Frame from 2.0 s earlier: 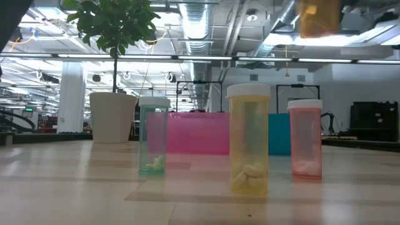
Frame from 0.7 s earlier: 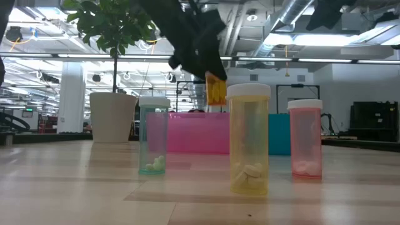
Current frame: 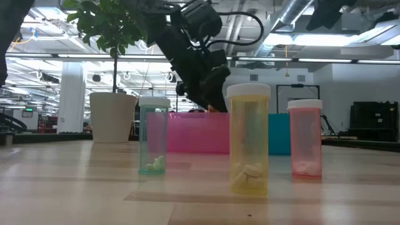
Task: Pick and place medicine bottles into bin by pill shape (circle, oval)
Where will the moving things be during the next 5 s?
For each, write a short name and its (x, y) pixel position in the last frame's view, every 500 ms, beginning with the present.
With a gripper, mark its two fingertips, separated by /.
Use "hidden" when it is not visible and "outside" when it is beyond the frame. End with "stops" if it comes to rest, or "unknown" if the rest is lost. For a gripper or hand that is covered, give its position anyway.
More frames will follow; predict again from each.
robot's left gripper: (216, 113)/(225, 115) (217, 122)/(225, 124) (215, 125)/(224, 128) (219, 121)/(229, 123) (215, 122)/(227, 125) (213, 111)/(226, 113) (215, 88)/(229, 87) (220, 83)/(235, 80) (239, 50)/(256, 39) (246, 26)/(265, 9) (243, 28)/(261, 13)
robot's right gripper: (311, 21)/(307, 29) (312, 22)/(308, 30) (312, 22)/(308, 30) (312, 22)/(308, 30) (312, 22)/(308, 30) (315, 23)/(312, 32) outside outside outside outside outside

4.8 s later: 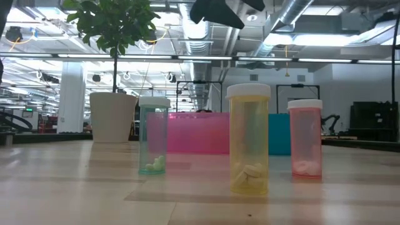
amber pill bottle: hidden (394, 139) (368, 138) (346, 138) stops
robot's left gripper: (244, 27)/(262, 11) (242, 29)/(260, 14) (242, 30)/(260, 14) (246, 30)/(266, 11) (296, 51)/(326, 29) (329, 77)/(371, 55) (333, 92)/(374, 80) (329, 103)/(358, 97) (314, 88)/(335, 84) (321, 70)/(341, 61) (314, 50)/(330, 38)
robot's right gripper: outside outside (360, 148)/(351, 147) (378, 109)/(365, 115) outside outside outside outside outside outside outside

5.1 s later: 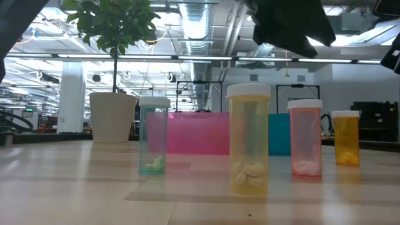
amber pill bottle: (346, 138) (346, 138) (346, 138) (346, 138) (346, 138) (346, 138) (347, 138) (331, 114) (303, 74) (277, 86) (271, 112)
robot's left gripper: (316, 56)/(332, 45) (352, 76)/(379, 66) (357, 87)/(385, 82) (342, 110)/(363, 112) (343, 117)/(363, 121) (345, 118)/(359, 120) (347, 118)/(357, 119) (338, 98)/(348, 97) (310, 36)/(319, 31) (268, 74)/(274, 73) (274, 100)/(280, 100)
robot's right gripper: outside outside/(394, 70) outside/(397, 72) outside/(397, 73) outside/(397, 75) outside/(398, 77) outside/(398, 77) outside/(398, 77) outside/(398, 77) outside/(398, 82) outside/(398, 88)

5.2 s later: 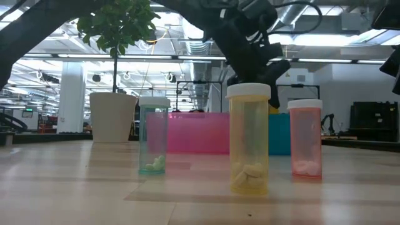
robot's left gripper: (271, 107)/(277, 108) (262, 118)/(267, 119) (262, 124)/(267, 126) (262, 126)/(268, 129) (259, 115)/(270, 118) (261, 74)/(274, 71) (229, 30)/outside (170, 14)/outside (177, 44)/(175, 14) (170, 93)/(157, 81) (168, 110)/(150, 104)
robot's right gripper: outside/(398, 88) outside/(398, 88) outside/(398, 89) outside/(398, 90) outside/(398, 91) outside/(398, 90) outside outside/(399, 90) outside/(390, 92) stops

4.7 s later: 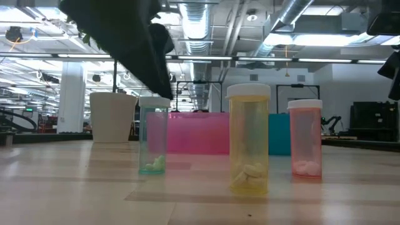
green pill bottle: (154, 135) (154, 135) (158, 127) (163, 119) (204, 95) (255, 67) hidden hidden hidden hidden hidden
robot's left gripper: (170, 102)/(157, 94) (167, 112)/(151, 108) (161, 117)/(150, 115) (159, 117)/(152, 114) (211, 54)/(213, 48) (254, 47)/(260, 43) (271, 97)/(277, 96) (262, 124)/(267, 125) (259, 125)/(265, 126) (257, 123)/(266, 125) (260, 86)/(274, 80)

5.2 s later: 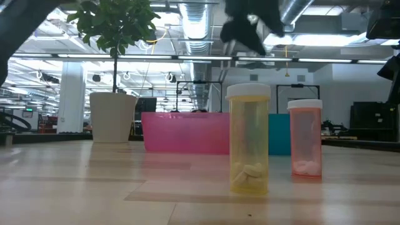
red pill bottle: (306, 138) (306, 138) (306, 138) (306, 138) (306, 138) (307, 137) (304, 123) (288, 91) (275, 69) (276, 85) (277, 102)
robot's left gripper: (265, 57)/(281, 41) (311, 25)/outside (333, 104)/(363, 96) (301, 126)/(311, 127) (294, 112)/(298, 114) (302, 110)/(305, 110) (305, 102)/(309, 102) (274, 34)/(279, 31) (273, 58)/(277, 57) (282, 85)/(285, 86) (276, 102)/(279, 103)
robot's right gripper: outside/(392, 98) outside/(392, 96) outside/(392, 94) outside/(390, 94) (399, 87)/(389, 94) (399, 87)/(389, 94) (399, 87)/(389, 94) (399, 87)/(389, 94) (395, 86)/(386, 94) (396, 89)/(387, 96) (397, 91)/(388, 97)

